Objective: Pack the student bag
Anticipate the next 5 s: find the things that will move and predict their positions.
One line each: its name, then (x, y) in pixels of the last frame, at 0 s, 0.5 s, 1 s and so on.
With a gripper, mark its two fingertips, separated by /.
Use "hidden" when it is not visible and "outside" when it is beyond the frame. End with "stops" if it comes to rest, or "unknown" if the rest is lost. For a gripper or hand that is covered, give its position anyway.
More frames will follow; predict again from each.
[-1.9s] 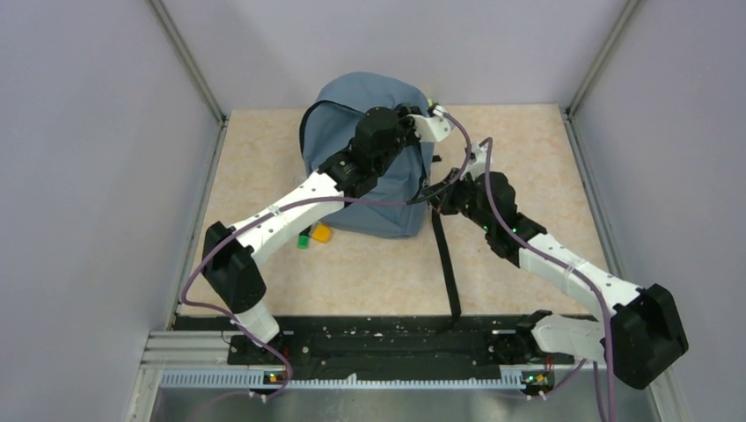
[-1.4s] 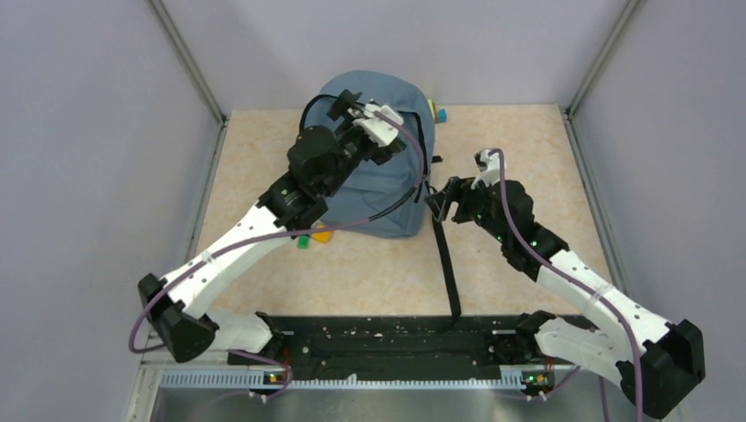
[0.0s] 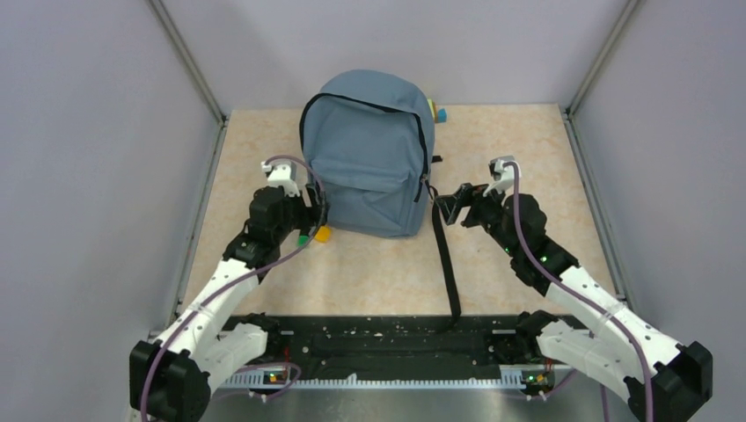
robot's left gripper: (302, 205)/(328, 204) (313, 191)/(324, 191) (320, 190)/(320, 190) (322, 194)/(322, 194) (323, 195)/(323, 195) (328, 198)/(328, 198) (315, 208)/(315, 208) (338, 203)/(338, 203) (389, 200)/(389, 200) (428, 203)/(428, 203) (406, 197)/(426, 211)
robot's right gripper: (438, 197)/(462, 192) (437, 197)/(462, 193) (438, 197)/(462, 193) (428, 181)/(456, 175) (421, 141)/(425, 140) (418, 141)/(419, 141) (415, 143)/(416, 143) (414, 143)/(415, 143) (413, 143)/(414, 143) (415, 143)/(415, 143) (410, 145)/(423, 140)

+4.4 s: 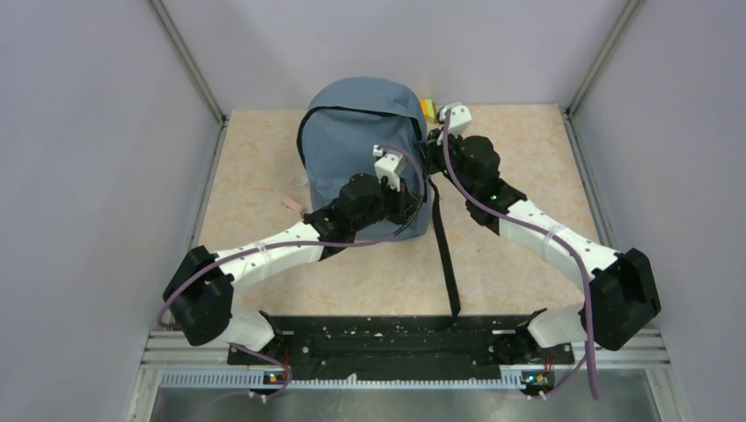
robot's left gripper: (422, 203)/(422, 203) (417, 201)/(429, 210) (365, 194)/(392, 212) (345, 186)/(371, 205) (355, 190)/(360, 193) (358, 193)/(358, 193) (358, 192)/(358, 192) stops
robot's right gripper: (415, 143)/(416, 142) (412, 145)/(418, 143) (413, 153)/(441, 142) (420, 178)/(446, 169) (412, 196)/(433, 183) (388, 227)/(398, 200) (367, 235)/(373, 208) (357, 220)/(363, 191) (350, 216)/(352, 198) (350, 218)/(350, 218) (361, 234)/(361, 234)

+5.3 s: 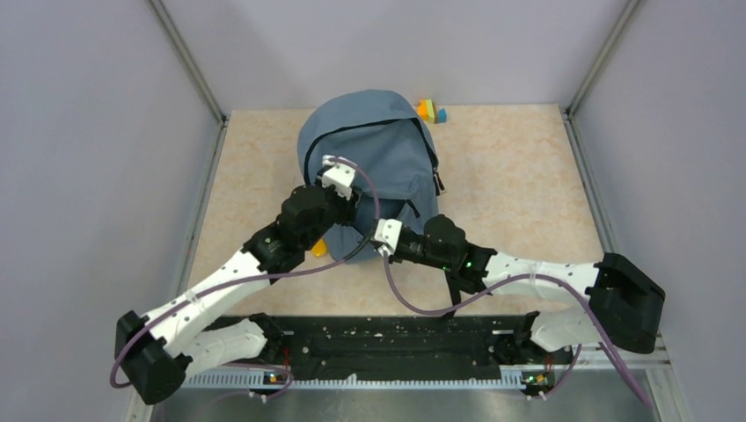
small pink eraser: hidden hidden hidden (293, 207) (293, 209) hidden hidden (346, 196) (373, 204) hidden hidden
robot's left gripper: (344, 186)/(361, 195) (298, 206)/(325, 209) (274, 231)/(294, 216) (283, 215)/(299, 199) (287, 207)/(293, 201) (283, 212)/(288, 207) (281, 186)/(289, 184) (352, 196)/(360, 201) (373, 198)/(380, 204) (377, 200)/(384, 206) (370, 196)/(391, 213)
robot's right gripper: (362, 237)/(362, 237) (365, 239)/(365, 239) (366, 240)/(366, 239) (365, 241)/(365, 240) (363, 247)/(365, 238) (365, 252)/(372, 229) (400, 206)/(420, 189) (446, 178)/(471, 170) (445, 182)/(469, 174) stops

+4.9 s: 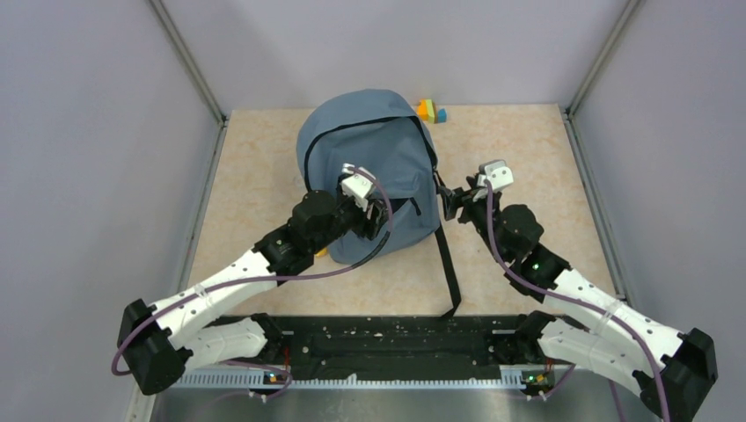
small clear container: (301, 181) hidden hidden (296, 181) (296, 181) (296, 181) (296, 181) (296, 181) (294, 183) (291, 197) (289, 207)
robot's left gripper: (371, 196)/(390, 211) (344, 203)/(367, 213) (306, 221)/(329, 224) (246, 210)/(266, 196) (274, 199)/(287, 188) (284, 176)/(297, 168) (285, 182)/(297, 178) (288, 181)/(298, 178) (292, 185)/(298, 184) (291, 197)/(291, 197) (285, 209)/(286, 209)
robot's right gripper: (442, 185)/(466, 177) (441, 185)/(465, 177) (440, 187)/(466, 178) (440, 187)/(466, 178) (440, 189)/(466, 181) (439, 190)/(465, 181) (439, 192)/(464, 183) (439, 192)/(465, 183) (439, 192)/(465, 183) (426, 203)/(448, 189) (397, 238)/(409, 213)

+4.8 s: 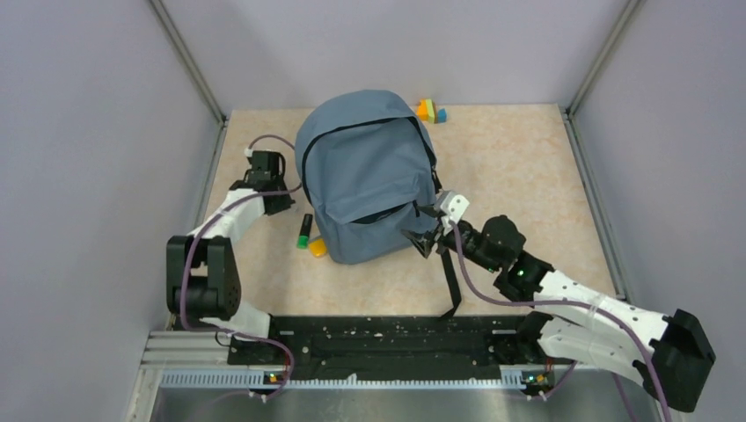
small clear container: (289, 207) hidden hidden (309, 217) (349, 214) (380, 210) hidden hidden hidden hidden hidden
robot's left gripper: (285, 207)/(285, 207) (283, 212)/(283, 212) (277, 218)/(277, 218) (296, 209)/(296, 209) (348, 204)/(349, 204) (375, 199)/(375, 199) (375, 210)/(375, 210) (364, 206)/(380, 218) (321, 214)/(345, 222) (301, 223)/(322, 217) (299, 231)/(319, 226)
robot's right gripper: (402, 228)/(416, 207) (383, 235)/(389, 212) (372, 233)/(375, 214) (376, 223)/(376, 223) (377, 230)/(377, 229) (379, 230)/(379, 230) (380, 232)/(381, 231) (380, 232)/(381, 231) (384, 225)/(384, 224) (388, 219)/(389, 219) (389, 215)/(390, 214)

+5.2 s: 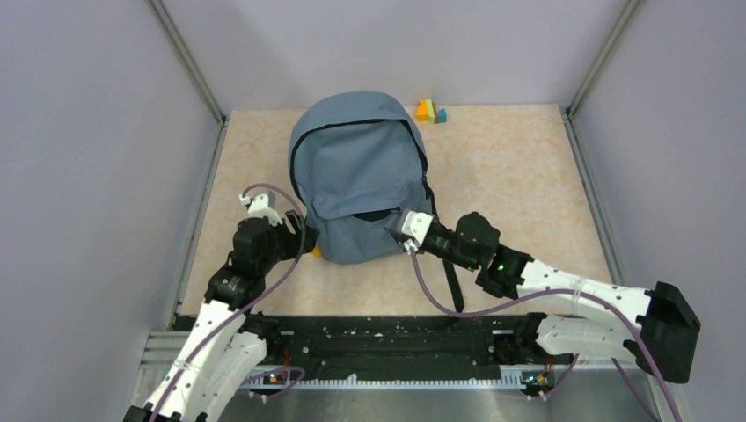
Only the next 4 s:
black highlighter with green cap: hidden (304, 232) (304, 232) (304, 231) (304, 230) (301, 230) (295, 232) (291, 230) (314, 220)
robot's left gripper: (296, 236)/(316, 231) (275, 243)/(297, 231) (279, 241)/(299, 228) (284, 237)/(305, 226) (291, 236)/(310, 227) (290, 231)/(305, 225) (293, 230)/(300, 227) (285, 223)/(292, 220) (308, 211)/(316, 213)
robot's right gripper: (384, 225)/(390, 212) (368, 234)/(373, 214) (364, 231)/(366, 219) (371, 234)/(372, 234) stops

